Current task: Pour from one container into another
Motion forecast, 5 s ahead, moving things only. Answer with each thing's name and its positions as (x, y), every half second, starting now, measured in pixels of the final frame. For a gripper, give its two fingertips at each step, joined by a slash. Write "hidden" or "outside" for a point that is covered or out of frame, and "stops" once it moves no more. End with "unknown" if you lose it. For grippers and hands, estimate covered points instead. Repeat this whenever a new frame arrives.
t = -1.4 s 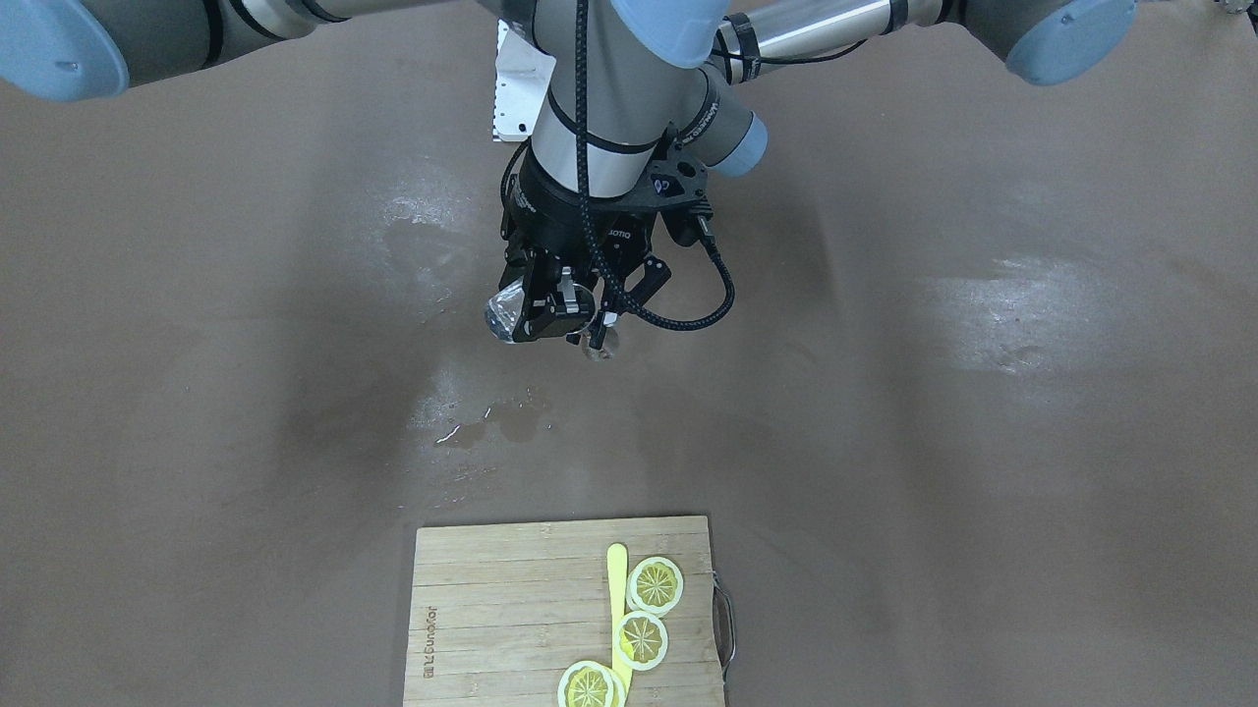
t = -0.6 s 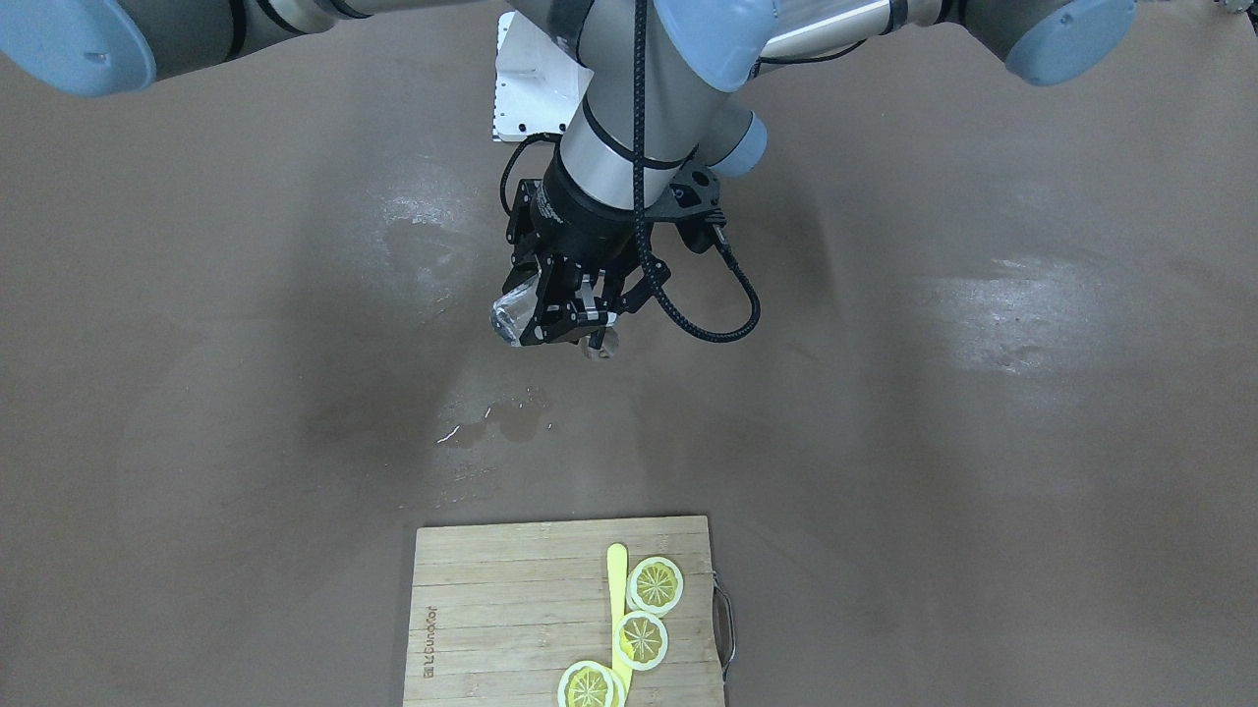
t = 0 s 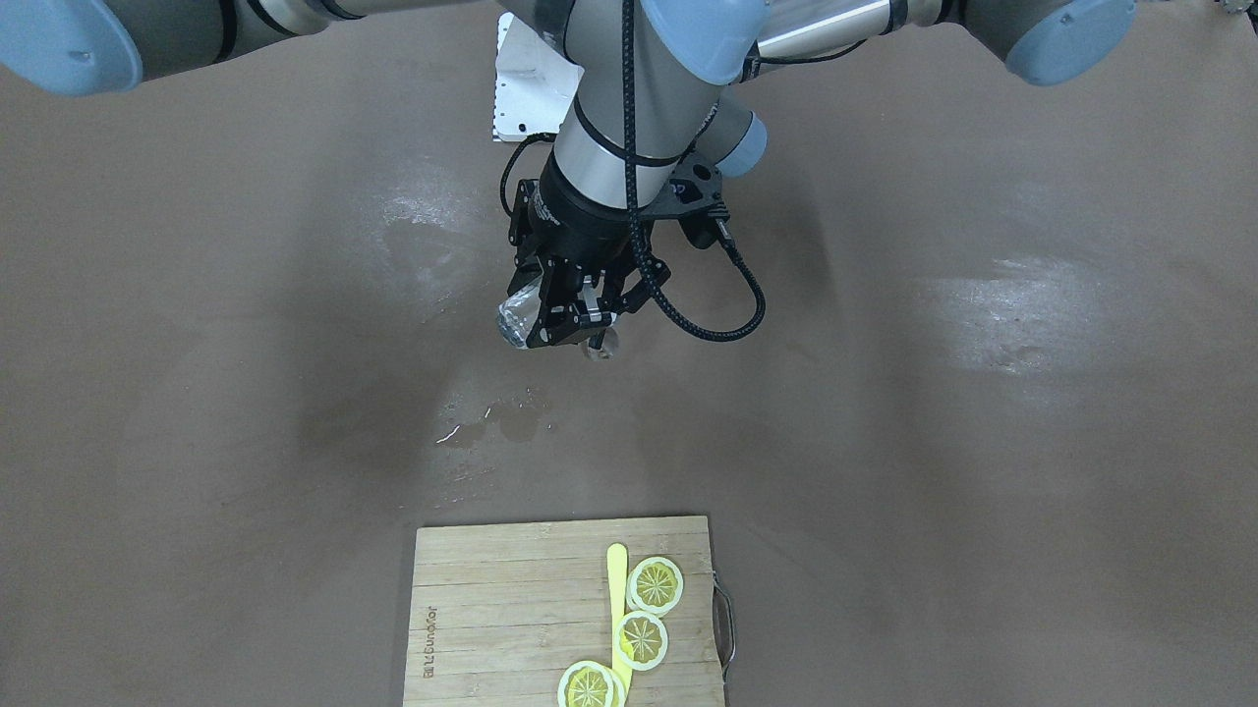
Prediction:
small clear glass cup: (533, 314) (502, 315) (471, 315) (440, 316) (352, 325) (262, 334) (217, 350) (172, 366) (194, 362) (232, 352) (258, 346)
steel double-cone jigger: (586, 324) (586, 324) (586, 324) (586, 324) (611, 330) (639, 337) (744, 382) (849, 427) (958, 418) (1069, 395) (1140, 369)
robot's left gripper: (592, 352)/(573, 347) (592, 352)/(574, 347) (592, 352)/(574, 347) (593, 352)/(574, 348) (614, 355)/(596, 350) (650, 369)/(631, 365) (763, 438)/(742, 433) (866, 471)/(843, 467) (950, 459)/(927, 455) (1069, 437)/(1046, 433) (1155, 391)/(1135, 391)
robot's right gripper: (516, 302)/(532, 344) (517, 316)/(532, 361) (468, 326)/(478, 375) (423, 310)/(428, 356) (348, 312)/(339, 357) (284, 326)/(263, 368) (236, 351)/(207, 390) (195, 360)/(164, 396) (209, 362)/(182, 397) (269, 339)/(250, 373) (274, 338)/(257, 371)

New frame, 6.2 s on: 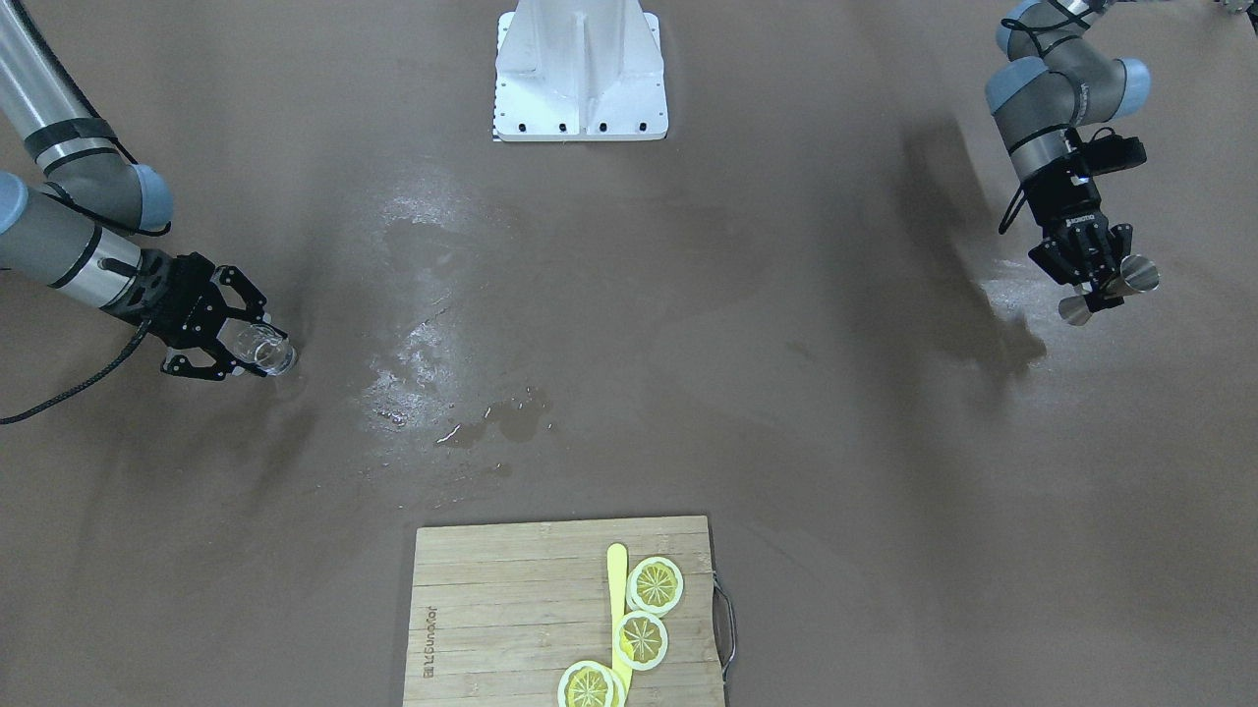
steel double-cone jigger: (1109, 293) (1089, 293) (1071, 293) stops
robot's left gripper: (1115, 309)/(1101, 312) (1095, 306)/(1081, 309) (1079, 309)/(1065, 312) (1076, 310)/(1062, 313) (1075, 309)/(1058, 313) (1081, 297)/(1029, 308) (1102, 277)/(1039, 289) (1117, 257)/(1050, 267) (1033, 233)/(969, 232) (942, 233)/(880, 232) (953, 281)/(889, 286)
robot's right gripper: (280, 341)/(262, 374) (284, 334)/(257, 385) (286, 329)/(254, 391) (286, 327)/(254, 391) (261, 328)/(225, 395) (153, 374)/(92, 447) outside outside outside outside outside

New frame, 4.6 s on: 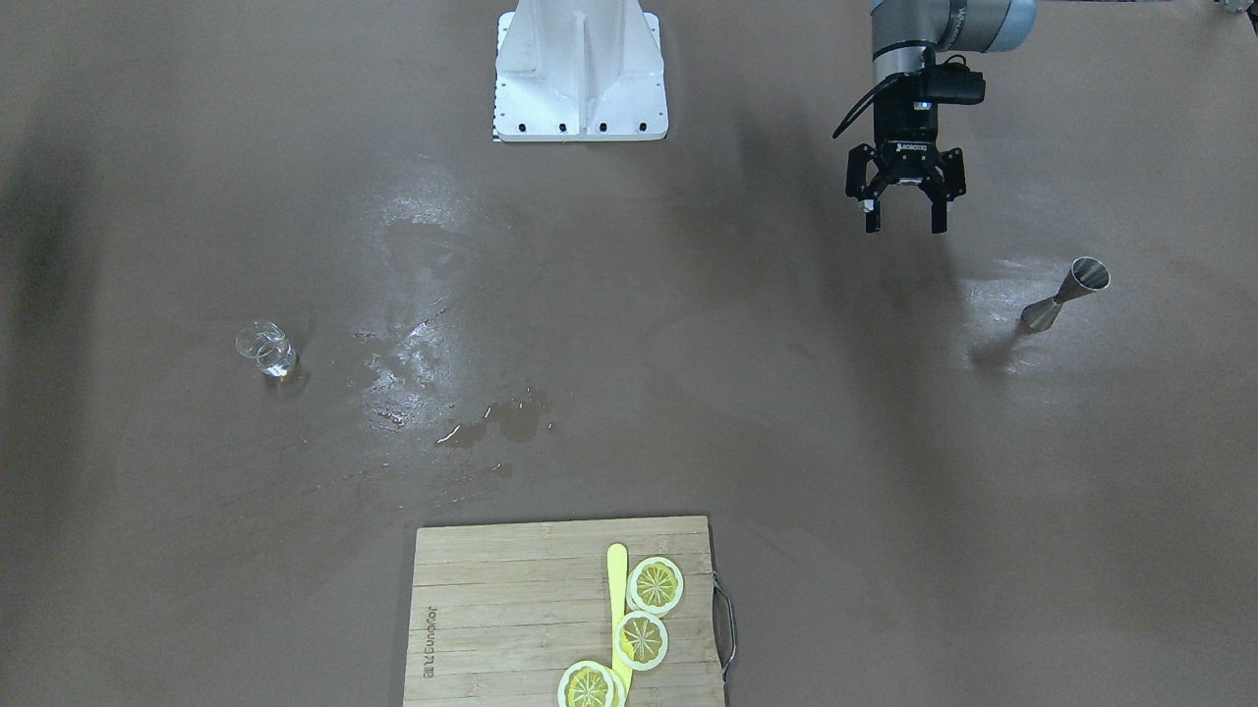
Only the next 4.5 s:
robot's left gripper: (934, 238)/(873, 238) (968, 287)/(902, 293) (1119, 313)/(1055, 326) (1245, 273)/(1186, 282) outside/(1256, 229) outside outside/(1247, 200) outside/(1250, 187) stops

